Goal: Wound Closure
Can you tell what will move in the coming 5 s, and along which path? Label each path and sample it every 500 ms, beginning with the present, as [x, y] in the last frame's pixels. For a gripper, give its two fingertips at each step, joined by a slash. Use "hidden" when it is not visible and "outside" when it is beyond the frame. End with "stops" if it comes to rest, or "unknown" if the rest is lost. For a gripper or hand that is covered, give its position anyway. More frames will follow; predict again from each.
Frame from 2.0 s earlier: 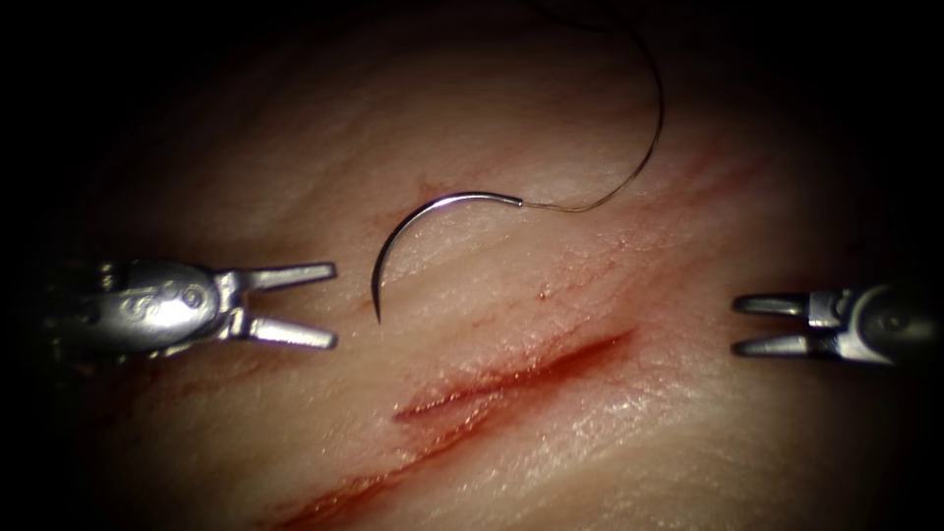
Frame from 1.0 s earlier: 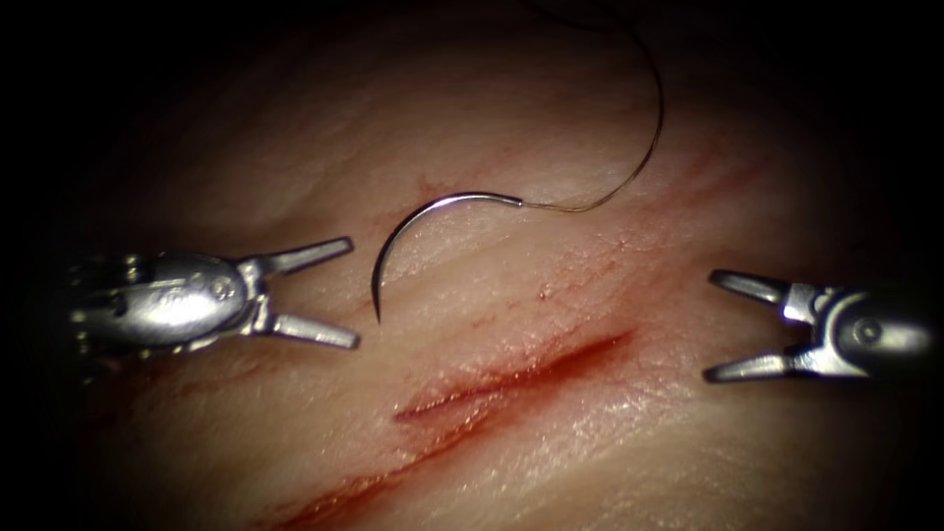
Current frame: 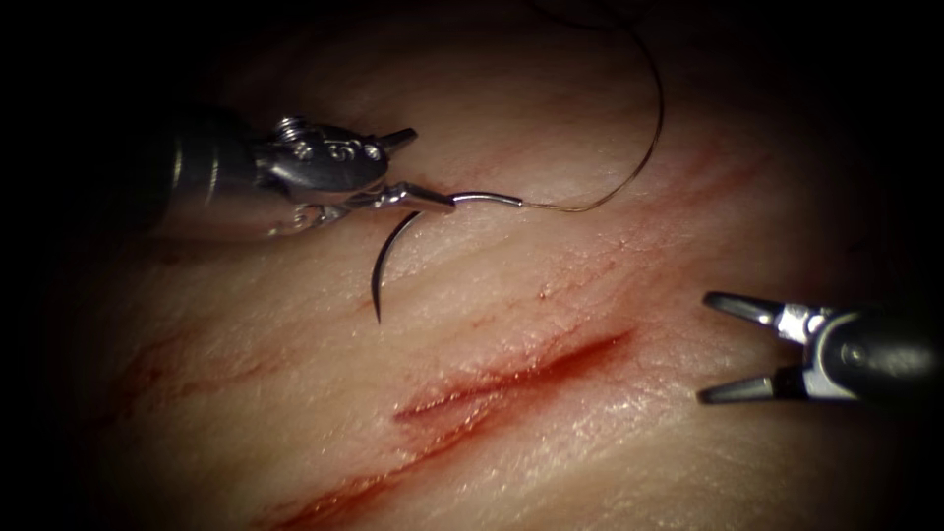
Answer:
curved suture needle: [429, 229] [429, 229] [429, 229] [423, 229] [421, 242] [435, 240] [450, 261] [453, 275] [458, 281] [466, 289] [470, 297]
thin brown suture thread: [649, 96] [649, 96] [649, 96] [645, 96] [681, 129] [685, 111] [624, 82] [571, 73] [547, 71] [549, 74] [553, 78]
left gripper: [415, 134]/[453, 205] [399, 172]/[437, 238] [381, 214]/[421, 268] [372, 234]/[408, 281] [381, 243]/[404, 270] [420, 261]/[429, 270] [461, 290]/[466, 296] [472, 303]/[475, 308] [480, 308]/[483, 313] [488, 312]/[491, 319] [494, 313]/[496, 322]
right gripper: [704, 298]/[699, 397] [701, 302]/[695, 400] [697, 306]/[691, 405] [694, 309]/[689, 408] [691, 309]/[688, 406] [686, 309]/[681, 410] [674, 274]/[662, 376] [613, 200]/[587, 292] [546, 175]/[515, 259] [509, 177]/[477, 260] [501, 177]/[469, 260]

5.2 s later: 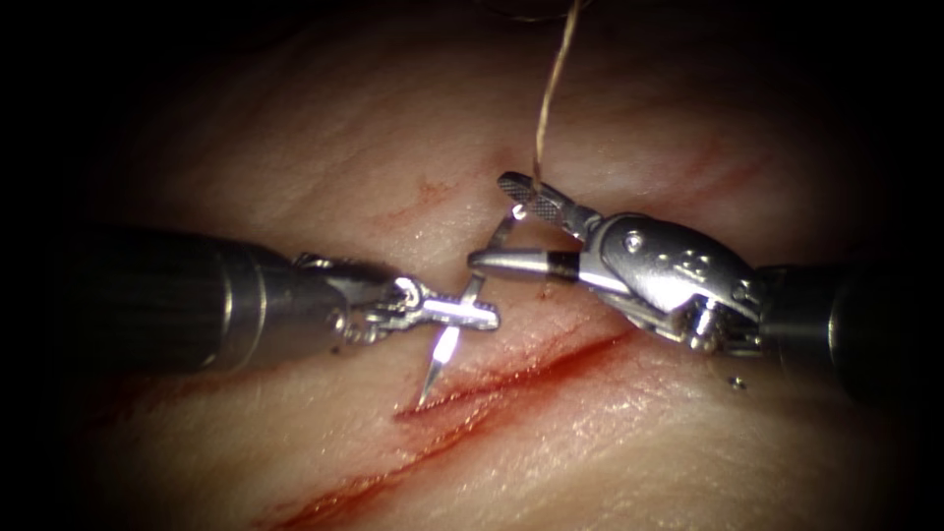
curved suture needle: [470, 299] [479, 298] [489, 296] [496, 323] [448, 302] [412, 285] [419, 287] [421, 292] [418, 302] stops
thin brown suture thread: [555, 80] [558, 81] [545, 83] [478, 113] [404, 144] [346, 171] [349, 178] [351, 184] stops
left gripper: [496, 313]/[497, 322] [504, 310]/[505, 323] [482, 288]/[477, 332] [390, 277]/[372, 379] [371, 339]/[364, 399] [356, 391]/[358, 414] [355, 396]/[356, 410] [353, 398]/[353, 409] [348, 400]/[348, 410] [391, 445]/[391, 457] [433, 432]/[435, 444]
right gripper: [500, 178]/[469, 261] [487, 200]/[475, 231] [491, 200]/[480, 229] [473, 225]/[471, 258] [414, 222]/[415, 255] [367, 222]/[372, 255] [372, 232]/[378, 263] [374, 243]/[380, 272] [371, 262]/[377, 289] stops

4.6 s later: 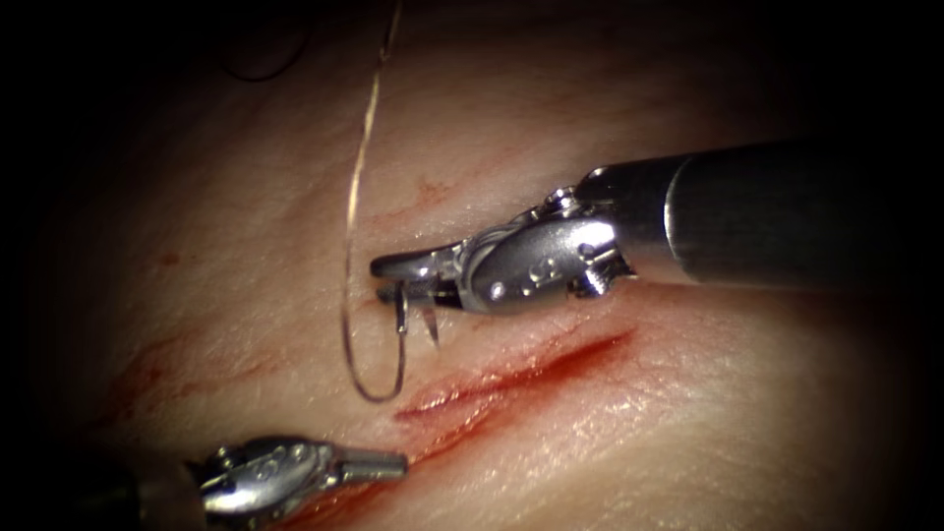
curved suture needle: [417, 304] [417, 304] [417, 317] [423, 335] [425, 342] [427, 337] [431, 330] [434, 322] [425, 339] [420, 360] [427, 362]
thin brown suture thread: [352, 189] [355, 189] [359, 197] [398, 199] [400, 199] [412, 191] [428, 170] [444, 136] [421, 153] [412, 165] [442, 161]
left gripper: [406, 460]/[406, 472] [440, 425]/[443, 438] [442, 415]/[445, 426] [442, 416]/[445, 426] [451, 420]/[454, 429] [459, 425]/[461, 433] [461, 430]/[463, 438] [456, 434]/[457, 441] [449, 435]/[450, 442] stops
right gripper: [370, 267]/[376, 294] [370, 267]/[376, 294] [369, 284]/[376, 308] [378, 305]/[386, 329] [382, 311]/[388, 336] [385, 305]/[391, 331] [388, 295]/[395, 324] [392, 282]/[397, 316] [384, 307]/[389, 342] [380, 330]/[384, 366] [388, 330]/[393, 366]

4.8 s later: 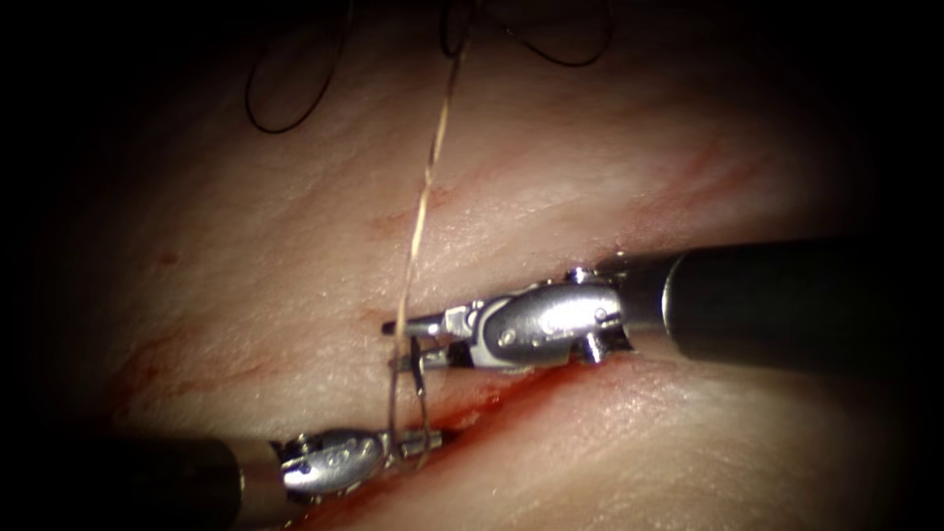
curved suture needle: [423, 358] [432, 367] [437, 370] [438, 364] [437, 359] [433, 354] [429, 348] [426, 348] [428, 356] [432, 348] [429, 336]
thin brown suture thread: [429, 165] [461, 154] [480, 141] [481, 124] [473, 106] [427, 85] [381, 64] [348, 53] [346, 53] [368, 45] [369, 41]
right gripper: [383, 327]/[389, 363] [394, 335]/[399, 370] [399, 336]/[405, 370] [399, 327]/[406, 357] [397, 316]/[405, 343] [390, 297]/[394, 323] [383, 278]/[384, 304] [378, 271]/[377, 297] [384, 284]/[381, 313] [396, 273]/[392, 303] [394, 253]/[390, 283]

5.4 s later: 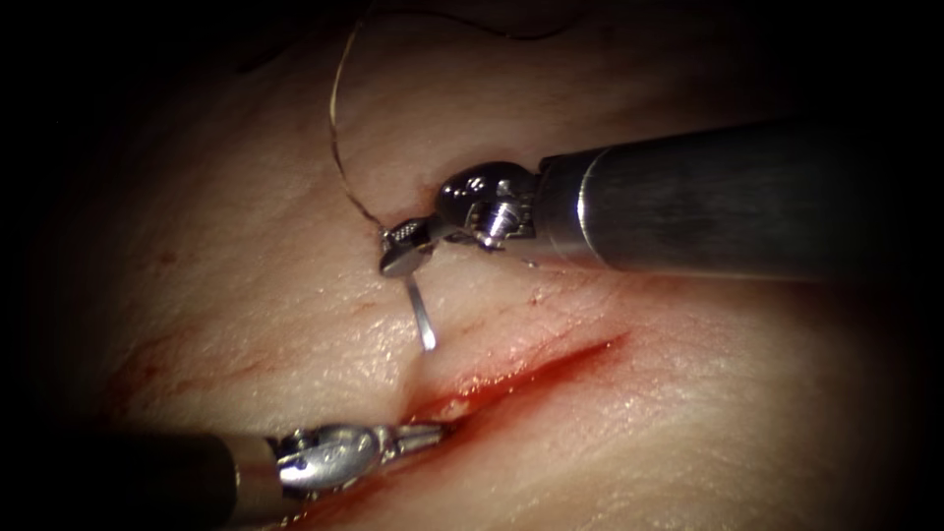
curved suture needle: [423, 329] [423, 339] [426, 355] [434, 372] [439, 350] [438, 337] [439, 374] stops
thin brown suture thread: [352, 41] [332, 41] [317, 52] [354, 47] [386, 33] [401, 28] [397, 38] [390, 46] [384, 51] [383, 53] [394, 47]
right gripper: [385, 240]/[382, 271] [381, 254]/[375, 283] [381, 288]/[373, 317] [398, 313]/[391, 339] [416, 299]/[407, 317] [420, 288]/[412, 305] [420, 331]/[414, 348] [418, 325]/[417, 354] [415, 303]/[420, 346] [391, 288]/[396, 326] [368, 282]/[367, 301]

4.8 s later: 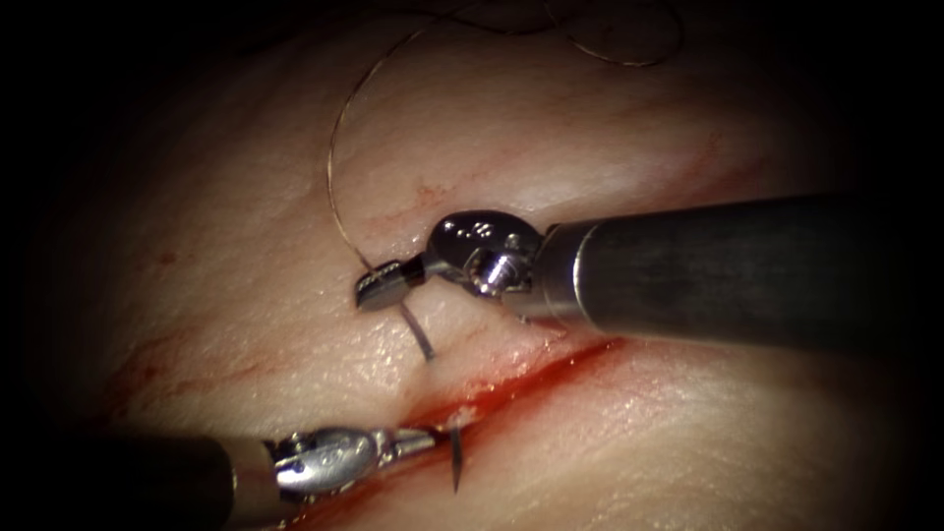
curved suture needle: [437, 381] [438, 376] [444, 406] [449, 412] [453, 418] [456, 422] [457, 424] [458, 426] [447, 437] [428, 456] [409, 475]
thin brown suture thread: [388, 52] [404, 41] [440, 62] [435, 65] [430, 69] [429, 72] [431, 74] [433, 76] [443, 83] [459, 95] [475, 106]
left gripper: [435, 434]/[437, 442] [434, 435]/[435, 444] [434, 435]/[435, 444] [425, 436]/[440, 473] [417, 437]/[444, 502] [420, 440]/[452, 512] [440, 443]/[464, 494] [461, 447]/[476, 476] [455, 460]/[465, 478] [431, 481]/[438, 494] [408, 501]/[412, 510]
right gripper: [358, 285]/[358, 304] [382, 277]/[379, 296] [407, 329]/[404, 347] [456, 294]/[457, 323] [506, 260]/[511, 299] [536, 240]/[544, 287] [538, 243]/[546, 291] [540, 247]/[548, 296] [544, 267]/[552, 318] [549, 298]/[558, 351] [554, 330]/[564, 385]

